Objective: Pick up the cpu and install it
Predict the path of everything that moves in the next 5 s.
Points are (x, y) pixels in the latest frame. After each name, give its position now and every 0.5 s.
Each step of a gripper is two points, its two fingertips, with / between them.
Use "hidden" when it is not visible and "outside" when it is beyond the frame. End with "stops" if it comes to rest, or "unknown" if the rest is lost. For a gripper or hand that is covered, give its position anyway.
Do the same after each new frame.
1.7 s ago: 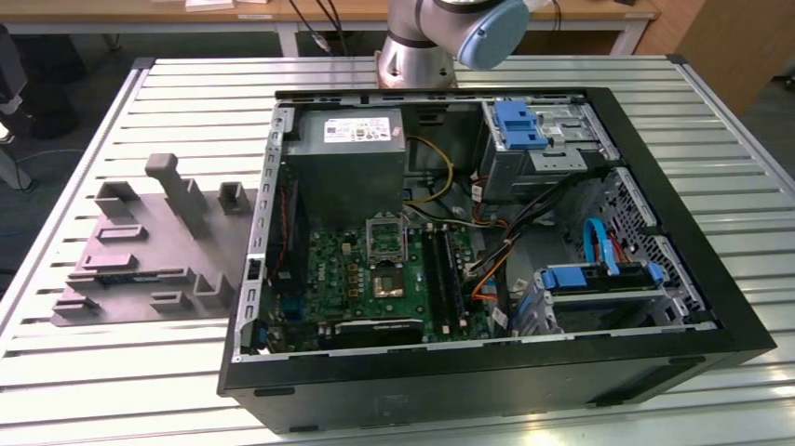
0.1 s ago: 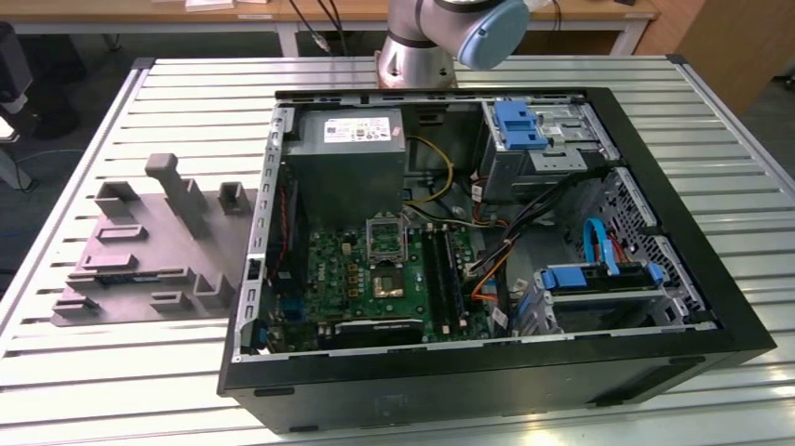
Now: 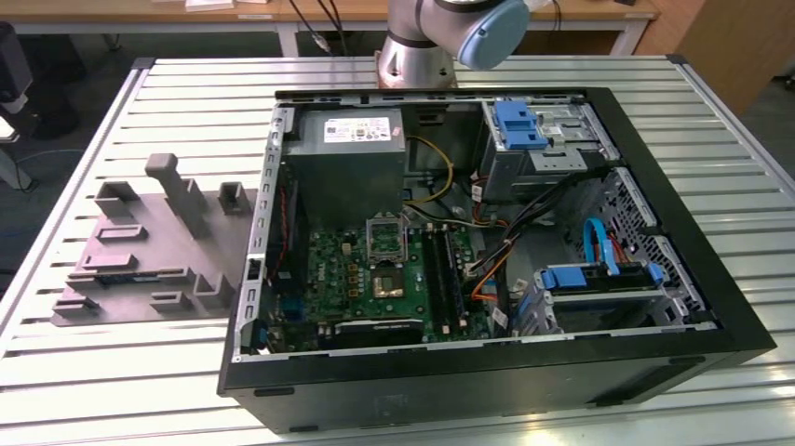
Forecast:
square silver CPU chip: (0, 129) (4, 129) (11, 129) (20, 129) (20, 129) (23, 129) (29, 129) (37, 129) stops
gripper: (33, 139)/outside (38, 139)/outside (39, 139)/outside (55, 138)/(15, 140) (56, 138)/(16, 140) (57, 138)/(17, 140) (58, 138)/(18, 140) (70, 137)/(31, 139) stops

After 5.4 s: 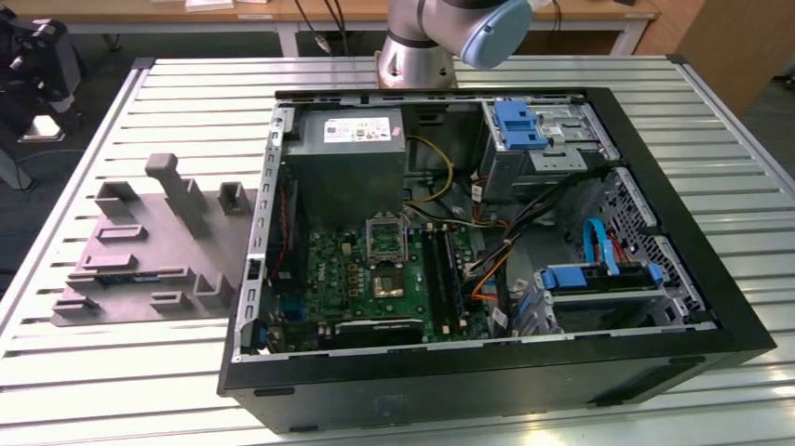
square silver CPU chip: (43, 129) (45, 129) (48, 129) (52, 129) (56, 129) (60, 129) (63, 129) (66, 129) stops
gripper: (75, 137)/(36, 139) (77, 137)/(37, 139) (86, 136)/(46, 139) (89, 136)/(49, 139) (92, 136)/(52, 138) (94, 136)/(54, 138) (96, 136)/(56, 138) (99, 136)/(59, 138) stops

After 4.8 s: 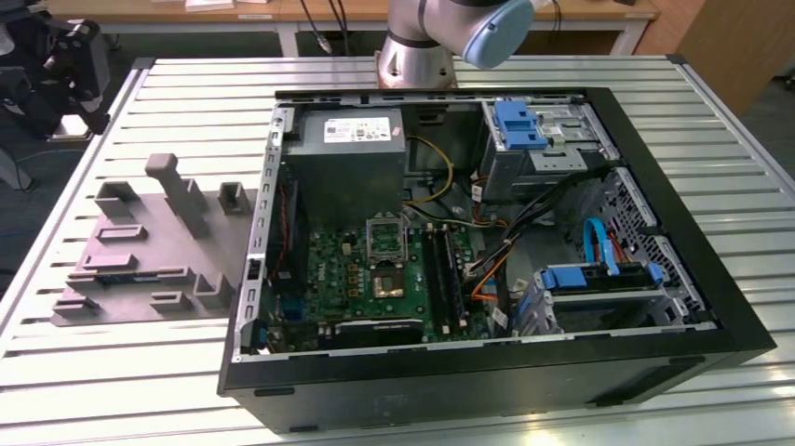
square silver CPU chip: (71, 129) (72, 129) (73, 129) (76, 129) (78, 129) (80, 129) (81, 129) (84, 129) (86, 129) stops
gripper: (102, 136)/(63, 138) (104, 136)/(65, 138) (107, 136)/(67, 138) (108, 135)/(69, 138) (110, 135)/(70, 138) (112, 135)/(72, 137) (114, 135)/(74, 137) (117, 135)/(77, 137) (118, 135)/(79, 137) (120, 135)/(80, 137) (126, 136)/(87, 138)

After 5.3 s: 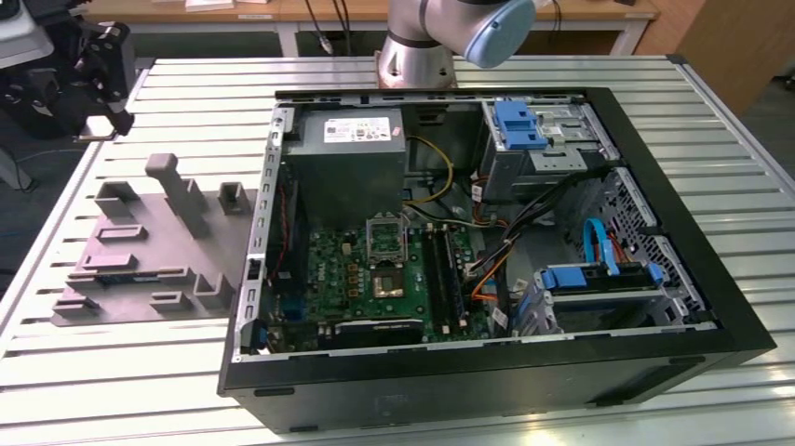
square silver CPU chip: (94, 129) (97, 129) (100, 129) (102, 129) (104, 129) (108, 129) (113, 129) (117, 129) (135, 129) (135, 129) (142, 129)
gripper: (127, 136)/(88, 138) (130, 136)/(91, 138) (132, 136)/(93, 138) (133, 136)/(94, 138) (134, 136)/(95, 138) (135, 136)/(96, 138) (139, 136)/(100, 138) (147, 136)/(108, 138) (164, 137)/(125, 139) stops

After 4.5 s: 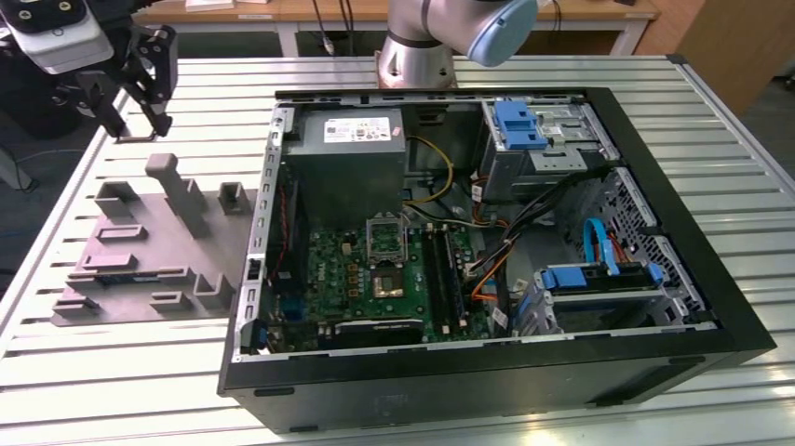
square silver CPU chip: (135, 129) (142, 129) (156, 129) (181, 130) (205, 131) (230, 132) (253, 133) (275, 133) (297, 133) (315, 133) (332, 132)
gripper: (165, 137)/(126, 139) (169, 137)/(130, 139) (183, 136)/(145, 139) (207, 137)/(169, 139) (231, 137)/(194, 139) (255, 138)/(217, 140) (278, 138)/(241, 140) (300, 138)/(263, 140) (320, 138)/(283, 140) (336, 137)/(300, 139) (353, 137)/(317, 139)

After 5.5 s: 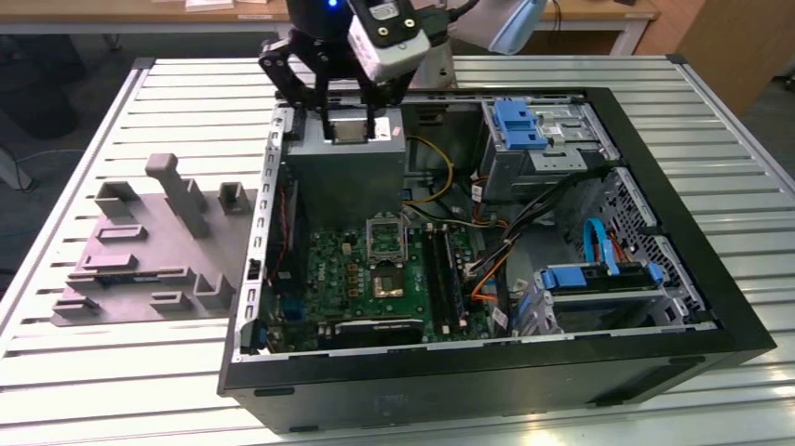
square silver CPU chip: (349, 131) (359, 135) (369, 139) (378, 143) (387, 146) (389, 148) (391, 149) (393, 151) stops
gripper: (371, 136)/(335, 138) (388, 135)/(352, 137) (397, 136)/(361, 138) (399, 146)/(363, 148) (409, 150)/(373, 152) (415, 151)/(378, 153) (416, 151)/(380, 153) (416, 152)/(380, 154) stops

